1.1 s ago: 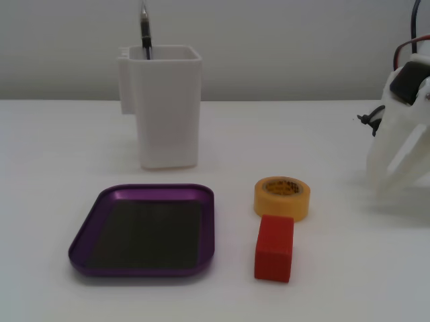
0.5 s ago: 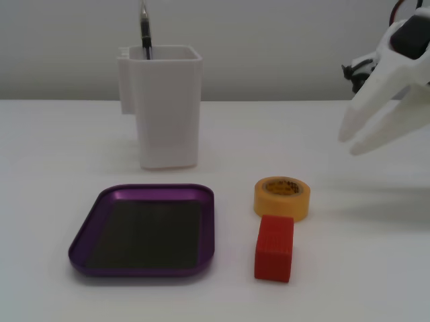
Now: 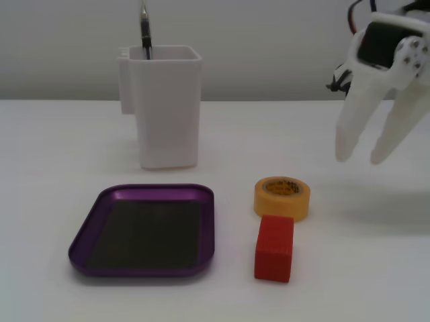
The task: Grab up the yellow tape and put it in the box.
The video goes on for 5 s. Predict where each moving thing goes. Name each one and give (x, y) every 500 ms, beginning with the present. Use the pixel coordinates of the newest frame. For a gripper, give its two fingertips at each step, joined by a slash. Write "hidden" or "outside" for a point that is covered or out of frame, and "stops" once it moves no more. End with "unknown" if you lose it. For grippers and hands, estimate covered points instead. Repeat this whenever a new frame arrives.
yellow tape roll: (282, 199) (282, 199) (284, 200) (290, 160) (254, 94) (182, 158) (163, 202) (153, 205) stops
white robot gripper: (341, 160)/(374, 163) (298, 177)/(337, 174) (290, 202)/(328, 202) (296, 165)/(321, 168) (257, 102)/(281, 121) (189, 167)/(210, 177) (164, 197)/(192, 201) (175, 165)/(213, 174) (252, 132)/(287, 146) (329, 99)/(361, 119) (340, 146)/(369, 168)

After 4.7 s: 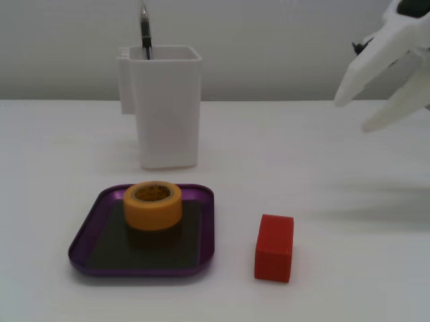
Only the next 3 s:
white robot gripper: (337, 105)/(364, 130) (341, 174)/(373, 194) (360, 185)/(373, 193) (365, 188)/(373, 193) stops

